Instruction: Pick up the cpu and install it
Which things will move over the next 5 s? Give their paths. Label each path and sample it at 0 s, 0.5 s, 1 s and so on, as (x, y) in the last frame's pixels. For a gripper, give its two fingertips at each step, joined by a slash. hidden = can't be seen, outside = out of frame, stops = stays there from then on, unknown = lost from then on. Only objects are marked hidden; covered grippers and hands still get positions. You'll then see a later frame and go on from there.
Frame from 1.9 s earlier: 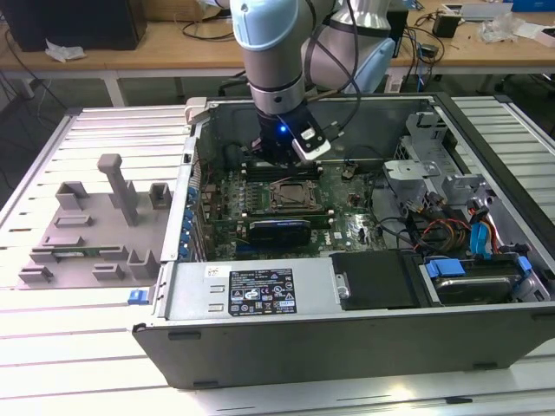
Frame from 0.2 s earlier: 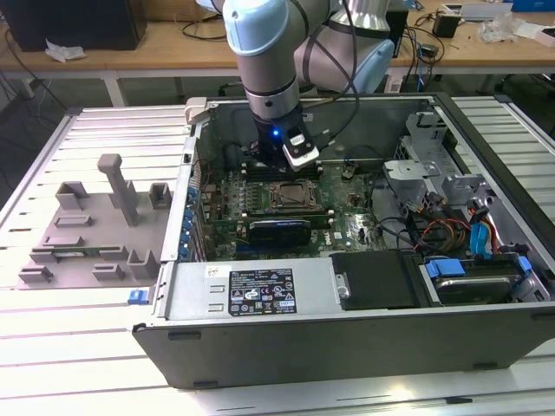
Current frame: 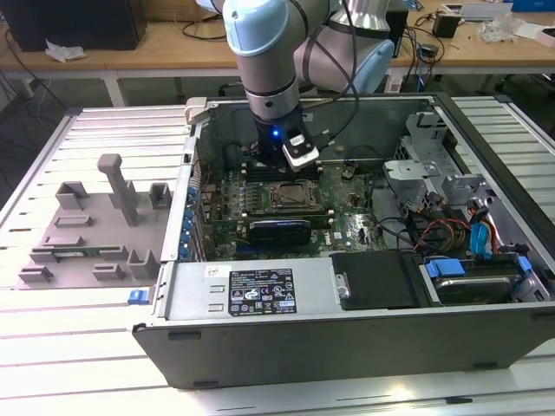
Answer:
gripper: (293, 179)/(293, 179) (293, 180)/(293, 180) (293, 180)/(293, 180) (293, 179)/(293, 179) (293, 177)/(293, 177) (292, 175)/(292, 175) (290, 179)/(289, 179) (288, 184)/(287, 184) (285, 190)/(285, 190) stops

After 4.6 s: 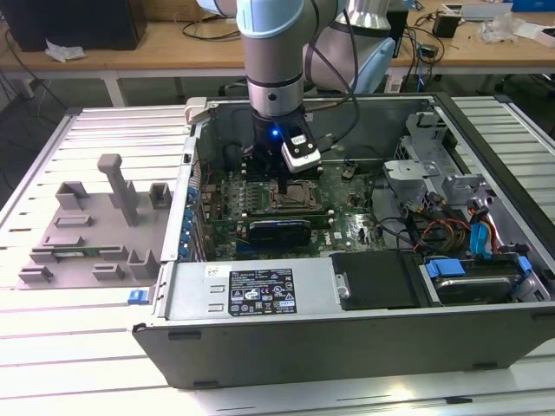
gripper: (284, 192)/(284, 192) (285, 192)/(285, 192) (294, 185)/(293, 185) (295, 182)/(295, 182) (295, 182)/(295, 182) (295, 182)/(295, 182) (295, 185)/(295, 185) (295, 190)/(295, 190) (295, 192)/(294, 192) stops

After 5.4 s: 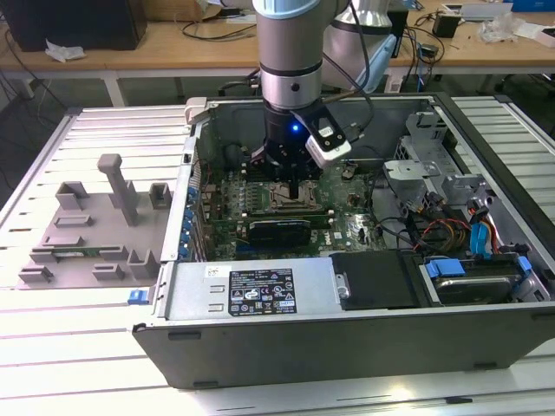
gripper: (294, 197)/(294, 197) (292, 198)/(292, 198) (292, 198)/(292, 198) (289, 199)/(288, 199) (284, 200)/(283, 200) (283, 200)/(283, 200) (281, 201)/(281, 201) (278, 202)/(278, 202) (276, 204)/(276, 204) stops

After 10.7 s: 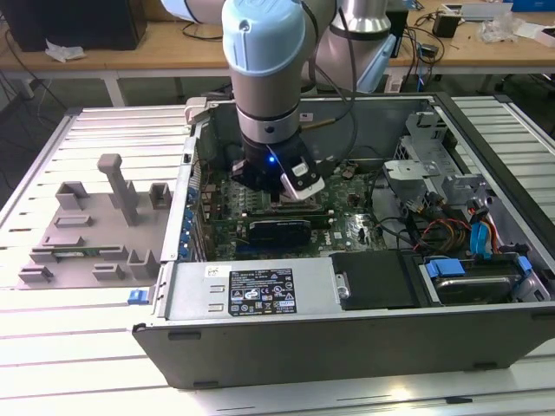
gripper: (276, 198)/(276, 198) (276, 196)/(276, 196) (276, 191)/(276, 192) (278, 189)/(278, 189) (288, 189)/(287, 189) (291, 190)/(291, 190) (293, 191)/(293, 191) (292, 192)/(292, 192) (293, 193)/(292, 193) (291, 196)/(291, 196) (283, 198)/(283, 198)

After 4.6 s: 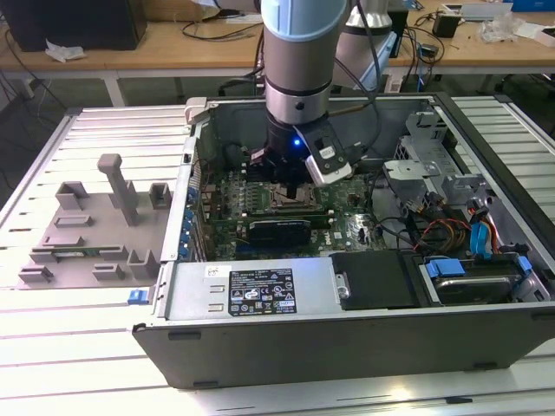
gripper: (290, 196)/(290, 196) (282, 199)/(282, 199) (276, 203)/(276, 203) (275, 207)/(274, 207) stops

